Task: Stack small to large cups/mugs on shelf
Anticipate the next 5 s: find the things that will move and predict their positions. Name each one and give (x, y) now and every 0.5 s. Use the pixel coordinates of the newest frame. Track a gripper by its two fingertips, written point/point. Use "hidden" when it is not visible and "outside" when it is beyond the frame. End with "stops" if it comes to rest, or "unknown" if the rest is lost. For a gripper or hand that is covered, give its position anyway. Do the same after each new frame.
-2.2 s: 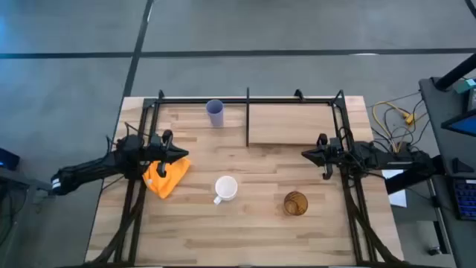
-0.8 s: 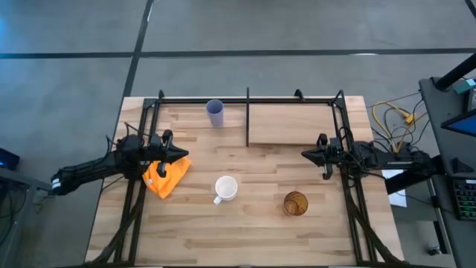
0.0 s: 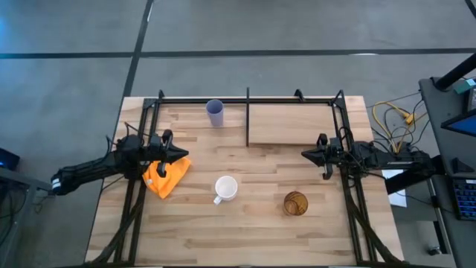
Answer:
robot's left gripper: (190, 155)/(190, 155) (189, 152)/(189, 152) (188, 145)/(188, 145) (204, 138)/(204, 138) (210, 151)/(210, 151) (218, 170)/(218, 170) (222, 170)/(222, 172) (224, 174)/(224, 178) (225, 175)/(225, 177) (233, 158)/(233, 158) (222, 165)/(222, 169)
robot's right gripper: (301, 153)/(301, 153) (302, 149)/(302, 149) (313, 144)/(313, 144) (302, 130)/(302, 130) (292, 136)/(292, 136) (282, 156)/(282, 156) (281, 162)/(281, 162) stops

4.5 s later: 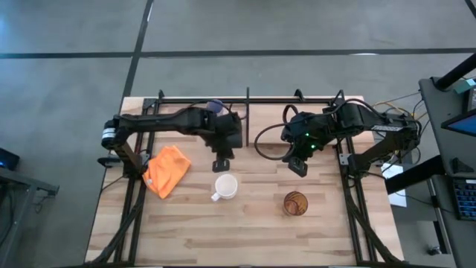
white mug: (225, 188) (225, 188) (225, 188) (225, 187) (226, 183) (244, 159) (262, 135) (265, 127) (265, 124) (264, 124) (261, 123)
robot's left gripper: (233, 158)/(233, 158) (222, 165)/(222, 169) (224, 170)/(224, 174) (227, 171)/(227, 176) (228, 169)/(228, 169) (251, 123)/(251, 123) (262, 116)/(262, 116) (258, 111)/(258, 111) stops
robot's right gripper: (284, 161)/(284, 161) (284, 162)/(284, 162) (284, 163)/(284, 163) (284, 163)/(284, 163) (284, 163)/(284, 163) (285, 147)/(285, 147) (296, 130)/(296, 130) stops

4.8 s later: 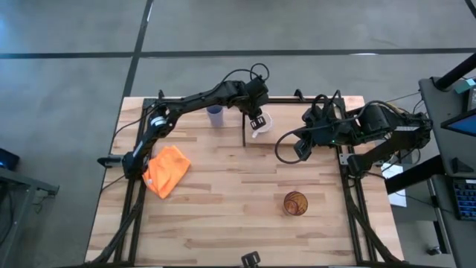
amber glass: (295, 204) (295, 204) (295, 204) (295, 204) (295, 204) (295, 204) (295, 204) (295, 204) (295, 204) (294, 203) (291, 192)
robot's left gripper: (258, 111)/(259, 112) (260, 107)/(261, 109) (260, 103)/(261, 106) (254, 110)/(255, 113) (231, 99)/(232, 102) (224, 96)/(225, 99) (220, 100)/(221, 104) stops
robot's right gripper: (294, 132)/(294, 132) (294, 132)/(294, 132) (296, 132)/(296, 132) (295, 133)/(295, 133) (301, 141)/(301, 140) (299, 168)/(301, 164) (300, 189)/(302, 184) (292, 193)/(294, 189) (292, 195)/(294, 190) (293, 195)/(295, 191) (292, 188)/(293, 188)

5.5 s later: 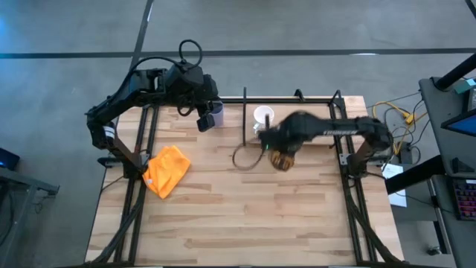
amber glass: (283, 159) (295, 121) (293, 122) (288, 120) stops
robot's left gripper: (220, 100)/(221, 104) (220, 100)/(221, 104) (220, 100)/(221, 104) (219, 101)/(220, 104) (220, 104)/(220, 108) (219, 102)/(220, 106) (211, 102)/(212, 105) (209, 108)/(210, 112) (210, 103)/(212, 106) (217, 110)/(217, 112) (218, 114)/(219, 116)
robot's right gripper: (287, 148)/(287, 148) (302, 114)/(302, 114) (300, 116)/(300, 116) (296, 115)/(296, 114) (296, 114)/(298, 112) (299, 113)/(300, 111) (280, 100)/(282, 99) (258, 100)/(259, 98) (255, 125)/(256, 123) (255, 132)/(255, 130) (255, 132)/(255, 130)

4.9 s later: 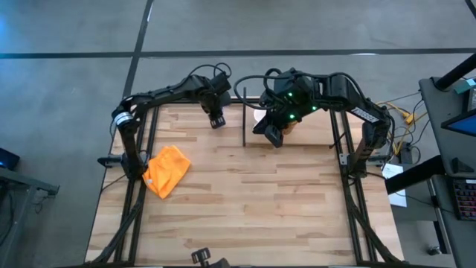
purple plastic cup: (215, 113) (213, 118) (233, 165) (246, 172) (252, 172) stops
robot's left gripper: (218, 113)/(219, 115) (216, 120)/(216, 120) (230, 164)/(230, 164) (249, 175)/(249, 175) (253, 175)/(253, 176) (253, 174)/(253, 177) (246, 163)/(246, 167) (222, 138)/(222, 142) (215, 125)/(214, 129) (219, 113)/(218, 118) (219, 113)/(219, 119)
robot's right gripper: (255, 132)/(255, 130) (258, 134)/(258, 132) (270, 135)/(270, 133) (293, 117)/(294, 115) (295, 115)/(296, 113) (290, 121)/(291, 119) (284, 157)/(285, 155) (265, 176)/(265, 174) (260, 181)/(260, 178) stops

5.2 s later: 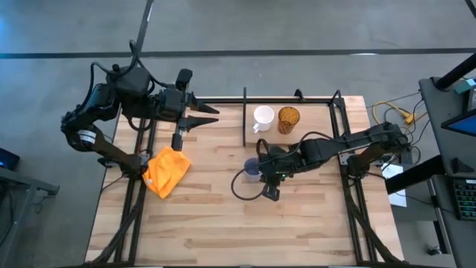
purple plastic cup: (253, 170) (253, 170) hidden hidden (256, 168) (262, 168) hidden (329, 120) (320, 119) (318, 121) (316, 122)
robot's right gripper: (260, 180)/(261, 178) (250, 179)/(250, 177) (251, 177)/(251, 174) (254, 175)/(254, 173) (255, 172)/(255, 170) (258, 171)/(258, 171) (290, 150)/(290, 150) (320, 125)/(320, 125) (313, 118)/(313, 118) (312, 119)/(312, 119) (308, 120)/(308, 120)

